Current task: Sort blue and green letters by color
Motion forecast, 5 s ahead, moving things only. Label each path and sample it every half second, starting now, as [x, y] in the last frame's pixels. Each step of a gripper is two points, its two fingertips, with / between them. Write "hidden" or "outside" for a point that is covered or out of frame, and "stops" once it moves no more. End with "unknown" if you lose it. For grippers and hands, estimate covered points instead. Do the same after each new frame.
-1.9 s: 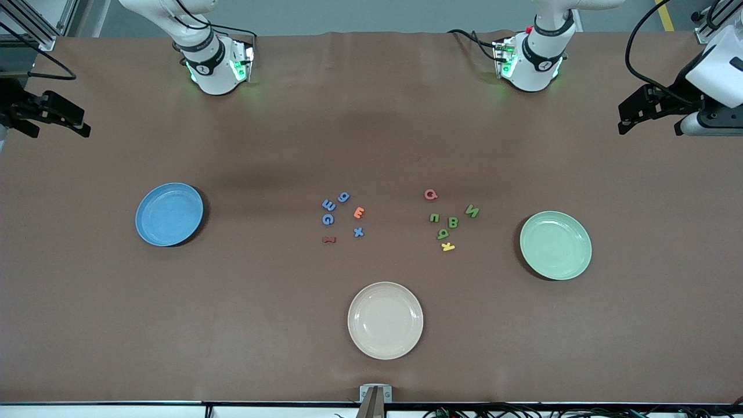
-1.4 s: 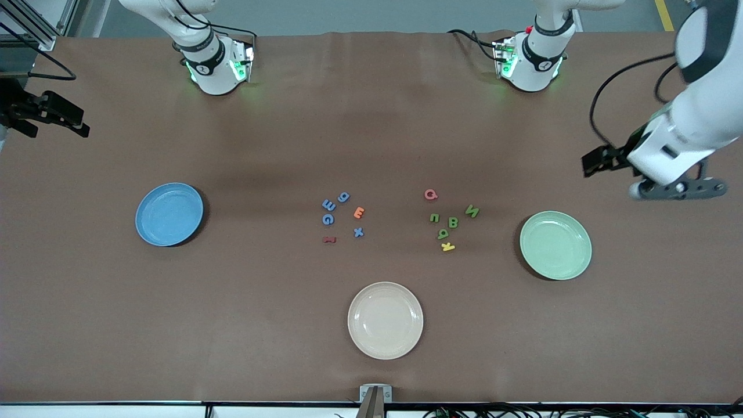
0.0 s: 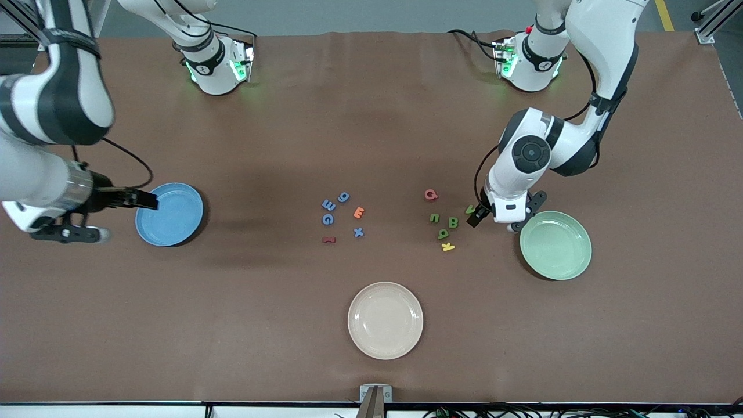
green letter N: [472, 210] hidden hidden hidden hidden hidden hidden hidden hidden [571, 242] [571, 242]
robot's left gripper: [473, 221]/[491, 199] [468, 216]/[484, 198] [464, 218]/[477, 202] [466, 216]/[473, 209] [492, 227]/[501, 220] [558, 237]/[568, 232] [567, 241]/[584, 234] [560, 247]/[587, 235] [505, 238]/[534, 228] [456, 218]/[480, 218] [446, 222]/[464, 223]
robot's right gripper: [120, 204]/[158, 206] [199, 218]/[233, 222] [271, 213]/[303, 216] [307, 206]/[337, 208] [306, 219]/[335, 222] [311, 223]/[336, 224] [320, 216]/[343, 217] [322, 219]/[337, 219] [313, 219]/[324, 220] [246, 227]/[258, 226] [195, 221]/[206, 219]

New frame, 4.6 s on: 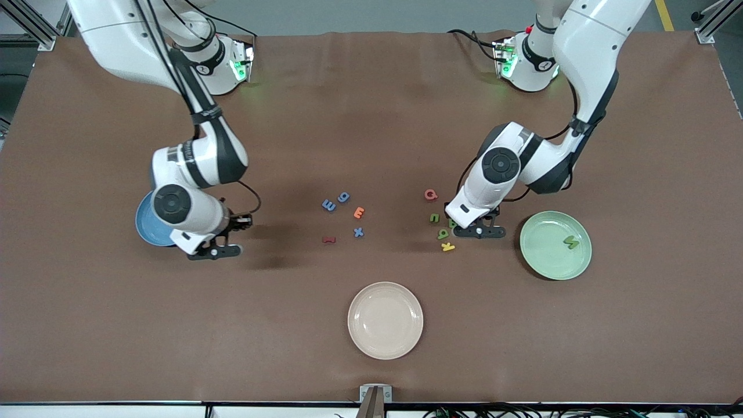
green letter B: [453, 222] hidden hidden hidden hidden hidden hidden hidden [572, 243] stops
robot's left gripper: [454, 219]/[474, 220] [445, 222]/[463, 223] [446, 222]/[458, 223] [469, 234]/[479, 234] [557, 244]/[567, 245] [571, 241]/[581, 242] [565, 243]/[588, 245] [517, 244]/[548, 241] [454, 243]/[477, 236] [434, 244]/[454, 234] [436, 243]/[454, 233]
robot's right gripper: [231, 227]/[242, 225] [185, 220]/[196, 217] [171, 218]/[193, 212] [241, 205]/[272, 204] [293, 200]/[322, 204] [308, 200]/[333, 213] [315, 196]/[337, 211] [319, 200]/[336, 211] [322, 203]/[332, 209] [293, 209]/[304, 214] [221, 212]/[234, 213]

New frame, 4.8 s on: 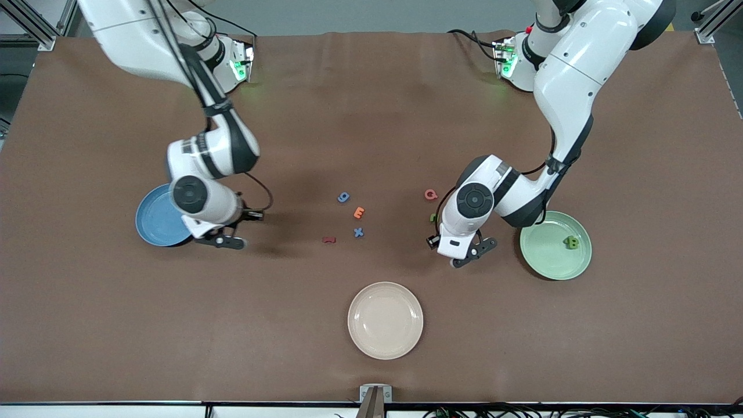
robot's left gripper: [436, 243]/[454, 233] [436, 242]/[453, 232] [434, 239]/[445, 231] [441, 244]/[451, 238] [489, 255]/[501, 250] [546, 256]/[559, 253] [571, 249]/[584, 248] [569, 242]/[581, 241] [568, 242]/[580, 241] [561, 243]/[590, 240] [542, 245]/[574, 241]
robot's right gripper: [242, 214]/[255, 216] [191, 207]/[204, 206] [165, 205]/[184, 202] [181, 202]/[211, 200] [255, 190]/[285, 197] [310, 183]/[336, 196] [319, 186]/[343, 200] [326, 188]/[347, 202] [332, 191]/[350, 202] [338, 194]/[345, 198] [319, 198]/[326, 202]

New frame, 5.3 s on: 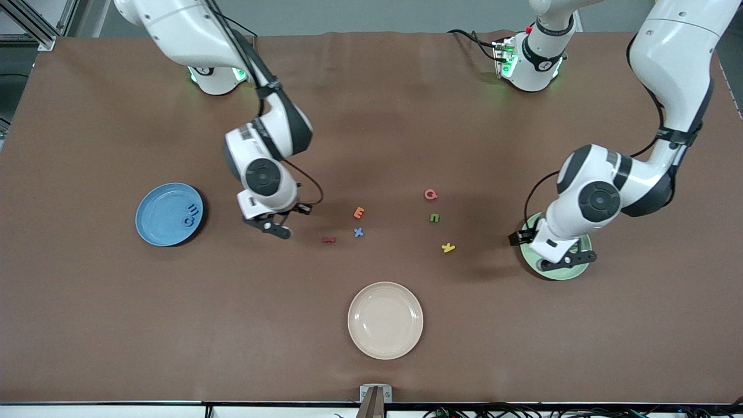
robot's left gripper: [516, 242]/[547, 235] [464, 226]/[494, 219] [438, 220]/[463, 218] [430, 219]/[452, 220] [427, 217]/[446, 218] [428, 217]/[443, 218] [435, 220]/[443, 220] [483, 243]/[492, 244] [541, 252]/[550, 254] [576, 251]/[586, 254] [577, 244]/[586, 247]
robot's right gripper: [285, 203]/[294, 206] [227, 205]/[237, 206] [190, 209]/[199, 208] [156, 210]/[172, 208] [166, 207]/[197, 205] [239, 198]/[270, 203] [308, 193]/[337, 203] [332, 210]/[360, 222] [331, 220]/[360, 226] [339, 228]/[367, 229] [347, 228]/[373, 228]

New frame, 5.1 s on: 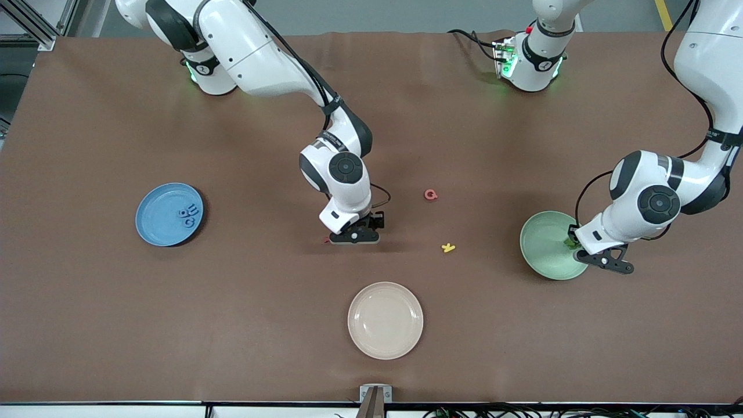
robot's left gripper: [577, 243]/[587, 246] [575, 241]/[584, 243] [572, 239]/[581, 241] [564, 237]/[585, 244] [553, 248]/[587, 257] [575, 253]/[614, 258] [604, 239]/[649, 243] [618, 206]/[667, 204] [623, 171]/[675, 169] [636, 155]/[688, 152] [631, 155]/[683, 152]
robot's right gripper: [347, 229]/[372, 228] [349, 231]/[368, 230] [355, 232]/[364, 232] [337, 236]/[345, 236] [264, 236]/[273, 234] [194, 224]/[202, 221] [155, 214]/[163, 210] [137, 215]/[165, 202] [113, 204]/[150, 198] [68, 181]/[113, 179] [51, 184]/[98, 182]

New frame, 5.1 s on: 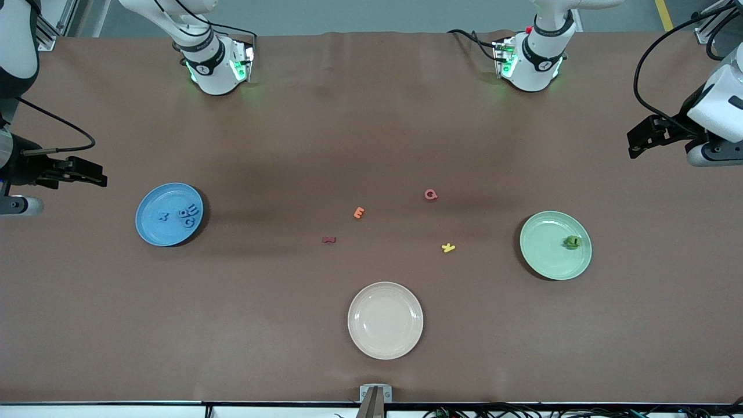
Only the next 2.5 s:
robot's right gripper: [59, 185]/[105, 183] [65, 174]/[109, 172] [58, 159]/[105, 155] [48, 142]/[96, 139] [35, 126]/[85, 123] [36, 130]/[85, 128]

